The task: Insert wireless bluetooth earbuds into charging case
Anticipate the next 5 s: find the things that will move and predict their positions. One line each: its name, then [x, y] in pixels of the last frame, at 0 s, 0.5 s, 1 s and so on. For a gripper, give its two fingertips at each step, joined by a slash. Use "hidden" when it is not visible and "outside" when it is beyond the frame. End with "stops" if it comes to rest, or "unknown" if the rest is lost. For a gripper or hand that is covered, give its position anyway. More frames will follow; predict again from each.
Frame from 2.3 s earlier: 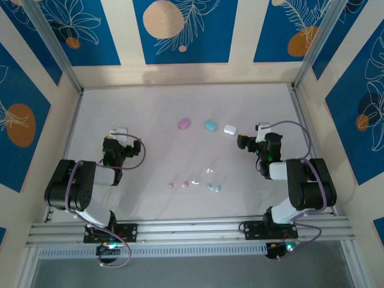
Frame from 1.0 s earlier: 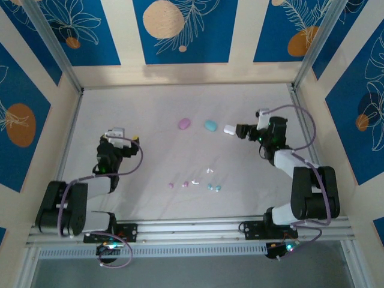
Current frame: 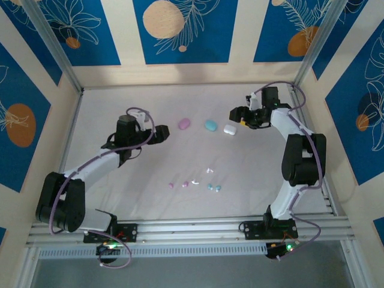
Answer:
white charging case: [230, 130] [229, 131] [229, 132] [226, 134] [225, 135] [226, 139] hidden hidden hidden hidden hidden
robot's left gripper: [151, 131]/[167, 128] [158, 134]/[174, 132] [159, 135]/[175, 133] [162, 133]/[177, 130] [162, 133]/[177, 131] [165, 130]/[179, 128] [186, 123]/[193, 123] [197, 124]/[202, 125] [199, 127]/[202, 127] stops
robot's right gripper: [234, 117]/[246, 121] [228, 118]/[240, 122] [225, 124]/[237, 125] [223, 130]/[236, 129] [224, 134]/[234, 131] [226, 136]/[233, 134] [207, 123]/[213, 116] [203, 123]/[208, 115] [202, 125]/[207, 116] [202, 126]/[206, 117] [202, 128]/[208, 116]

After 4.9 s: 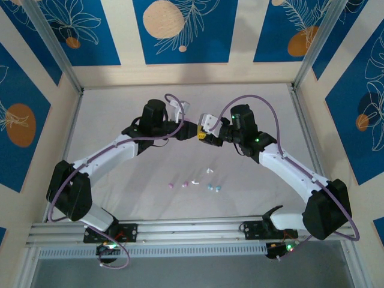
white charging case: hidden hidden [194, 116] [193, 115] [193, 115] [192, 115] [185, 116] [179, 117] stops
robot's left gripper: [199, 128]/[202, 129] [191, 124]/[193, 126] [191, 115]/[193, 118] [192, 115]/[193, 118] [193, 115]/[194, 118] [193, 116]/[194, 119] [182, 117]/[184, 120] [177, 120]/[179, 123] stops
robot's right gripper: [202, 128]/[207, 118] [220, 108]/[228, 103] [207, 113]/[213, 110] [202, 110]/[207, 108] [201, 104]/[207, 104] [202, 102]/[209, 102] [237, 107]/[243, 110] [215, 154]/[224, 155] [208, 160]/[218, 159] [207, 165]/[216, 164] [207, 171]/[215, 170]

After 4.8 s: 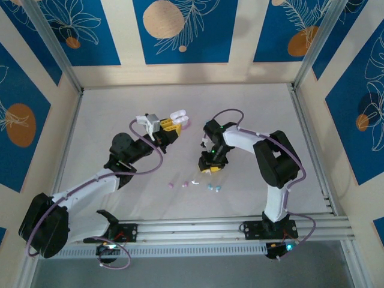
white charging case: [179, 118] [175, 121] [171, 124] [171, 126] [171, 127] [172, 127] [178, 127] [186, 124] stops
robot's left gripper: [178, 121]/[180, 123] [173, 124]/[175, 127] [170, 127]/[172, 130] [170, 128]/[172, 131] [170, 130]/[172, 133] [170, 130]/[173, 133] [178, 130]/[180, 133] [187, 126]/[189, 129] stops
robot's right gripper: [207, 168]/[215, 167] [208, 169]/[217, 168] [207, 167]/[216, 166] [208, 168]/[217, 168] [208, 167]/[215, 167] [210, 166]/[215, 166] [215, 133]/[220, 132] [203, 110]/[209, 109] [198, 111]/[203, 109] [194, 113]/[200, 111] [191, 116]/[199, 113]

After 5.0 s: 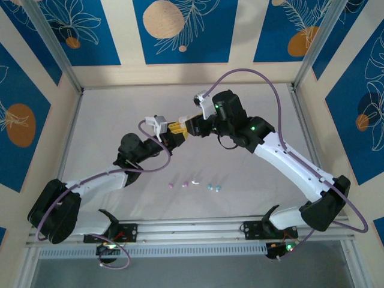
white charging case: [187, 123] [187, 124] [187, 124] [186, 121] [176, 122] [165, 124] [167, 126] [162, 125] [155, 125] stops
white earbud: hidden hidden [187, 125] [185, 123] [174, 126] [163, 128] [165, 130] [161, 129] [154, 130] stops
robot's left gripper: [186, 125]/[188, 127] [187, 125]/[189, 128] [187, 125]/[189, 128] [186, 124]/[188, 126] [174, 125]/[177, 128] [163, 128]/[166, 131] [165, 131]/[168, 133] [161, 128]/[164, 130] [154, 129]/[158, 131] stops
robot's right gripper: [191, 116]/[199, 113] [190, 116]/[199, 113] [195, 114]/[201, 113] [197, 111]/[210, 109] [214, 130]/[226, 129] [206, 168]/[215, 166] [209, 166]/[219, 163] [196, 173]/[204, 169] [194, 176]/[202, 171] stops

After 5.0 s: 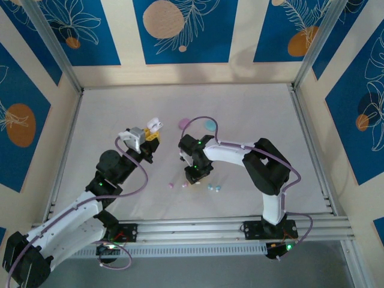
white charging case: [155, 125] [155, 126] [156, 126] [157, 125] [157, 126] [157, 126] [157, 127] [157, 128] [157, 128] [158, 128] [174, 130]
white earbud: [154, 130] [154, 130] [155, 130] [155, 130] [155, 130] [155, 130] [156, 131] [156, 132] [156, 132] [157, 132] [173, 134]
white earbud: [196, 182] [202, 176] [202, 176] [202, 176] [201, 177] [201, 177] [201, 177] [201, 177] [201, 177] [201, 176] hidden
robot's left gripper: [153, 129]/[157, 131] [154, 130]/[158, 131] [155, 130]/[158, 132] [155, 129]/[159, 131] [156, 129]/[159, 131] [156, 129]/[159, 131] [156, 131]/[159, 133] [156, 131]/[159, 133] [156, 131]/[159, 133] [157, 131]/[160, 133] [174, 135]/[177, 137]
robot's right gripper: [196, 176]/[201, 172] [205, 167]/[211, 166] [202, 167]/[213, 166] [201, 170]/[211, 170] [198, 169]/[207, 168] [200, 166]/[209, 165] [202, 168]/[211, 169] [202, 171]/[209, 172] [201, 170]/[208, 170] [203, 170]/[207, 170] [207, 134]/[212, 134]

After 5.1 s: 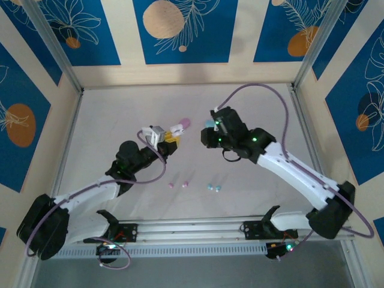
white charging case: [177, 130] [186, 129] [187, 127] [187, 126] [187, 125] [188, 124] [191, 126] [193, 129] [194, 129] [192, 129] [181, 131]
white earbud: [175, 134] [184, 132] hidden hidden hidden hidden [188, 129] [190, 132] [191, 132] hidden hidden
robot's left gripper: [176, 134]/[179, 136] [186, 131]/[189, 134] [187, 130]/[190, 133] [186, 129]/[189, 131] [186, 128]/[189, 130] [187, 125]/[190, 127] [190, 129]/[192, 133] [191, 131]/[193, 134] [192, 130]/[194, 134] [190, 129]/[193, 132] [175, 131]/[177, 131]
robot's right gripper: [209, 129]/[214, 129] [199, 114]/[204, 114] [191, 118]/[196, 118] [189, 120]/[195, 120] [188, 119]/[197, 119] [187, 112]/[197, 111] [202, 102]/[212, 104] [193, 114]/[203, 115] [199, 121]/[208, 122] [208, 123]/[219, 124] [238, 124]/[248, 130]

